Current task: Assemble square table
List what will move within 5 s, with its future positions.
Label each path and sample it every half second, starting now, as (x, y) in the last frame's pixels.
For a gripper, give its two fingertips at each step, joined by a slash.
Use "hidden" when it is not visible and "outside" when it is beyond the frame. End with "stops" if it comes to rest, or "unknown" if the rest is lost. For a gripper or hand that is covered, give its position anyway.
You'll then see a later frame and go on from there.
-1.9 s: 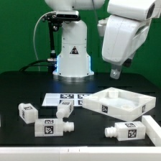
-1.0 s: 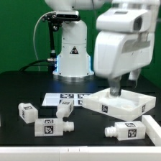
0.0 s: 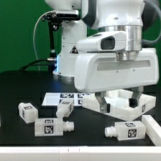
white table leg: (127, 131) (127, 131) (127, 131) (127, 131) (127, 131) (127, 131) (111, 111) (106, 99) (69, 84) (60, 82) (51, 85)
gripper: (106, 112)/(127, 107) (108, 112)/(134, 107) (116, 111)/(146, 110) (112, 116)/(137, 118) (116, 129)/(138, 134) (124, 130)/(139, 134) (116, 121)/(125, 122) (106, 99)/(115, 100) (75, 87)/(84, 87) (61, 84)/(70, 84) (47, 88)/(53, 88)

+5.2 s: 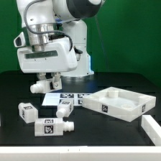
white table leg: (47, 86) (43, 94) (46, 94) (51, 95) (46, 92) (49, 97) (51, 101) stops
gripper: (47, 88)/(53, 88) (44, 95)/(49, 96) (46, 95)/(51, 96) (51, 95)/(57, 97) (48, 94)/(53, 95) (47, 93)/(54, 95) (44, 93)/(57, 96) (50, 89)/(66, 90) (54, 89)/(71, 90) (46, 95)/(73, 91) (42, 98)/(70, 92)

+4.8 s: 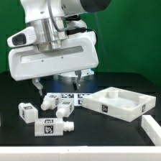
white table leg: (53, 127) (53, 127) (53, 127) (53, 127) (48, 118) (43, 110) (39, 104) (27, 91) (16, 87) (11, 95) (12, 99)
gripper: (46, 94)/(73, 90) (38, 111)/(65, 102) (37, 118)/(58, 107) (36, 125)/(52, 113) (34, 129)/(48, 117) (37, 125)/(44, 120) (19, 101)/(25, 97) (13, 94)/(15, 91) outside (0, 99)/outside (1, 103)/outside

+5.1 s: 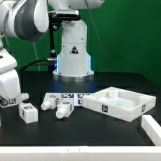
white square tabletop: (119, 104) (119, 104) (119, 104) (119, 104) (119, 104) (119, 104) (119, 104) (119, 104) (119, 104) (120, 97) (130, 89)
gripper: (1, 103)/outside (8, 90)/(4, 81) (17, 84)/(25, 76) (29, 85)/(45, 78) (57, 85)/(77, 80) (84, 82)/(100, 80) (98, 94)/(111, 91) (101, 112)/(114, 107) (104, 113)/(113, 109) (107, 107)/(108, 106) (106, 89)/(108, 89)

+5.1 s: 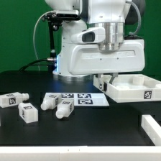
white square tabletop: (132, 88) (125, 95) (118, 101) (114, 118) (108, 120) (113, 124) (117, 129) (119, 131) stops
gripper: (106, 90)/(108, 90) (88, 91)/(90, 91) (82, 96)/(85, 96) (73, 117)/(75, 117) (69, 119)/(72, 119) (78, 130)/(80, 130) (78, 131)/(81, 131) (53, 109)/(80, 108) (43, 102)/(73, 100) (32, 108)/(59, 104) (39, 108)/(66, 105)

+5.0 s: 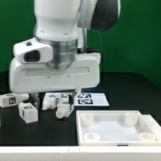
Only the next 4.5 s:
white table leg: (65, 109) (65, 109) (65, 109) (66, 109) (66, 109) (72, 106) (81, 101) (88, 101) (97, 100) (106, 99)
gripper: (39, 108)/(66, 105) (49, 104)/(75, 101) (50, 100)/(76, 99) (51, 102)/(76, 102) (56, 109)/(79, 109) (62, 109)/(73, 109) (74, 99)/(83, 103) (81, 98)/(88, 104) (97, 95)/(97, 101) (103, 93)/(100, 99)

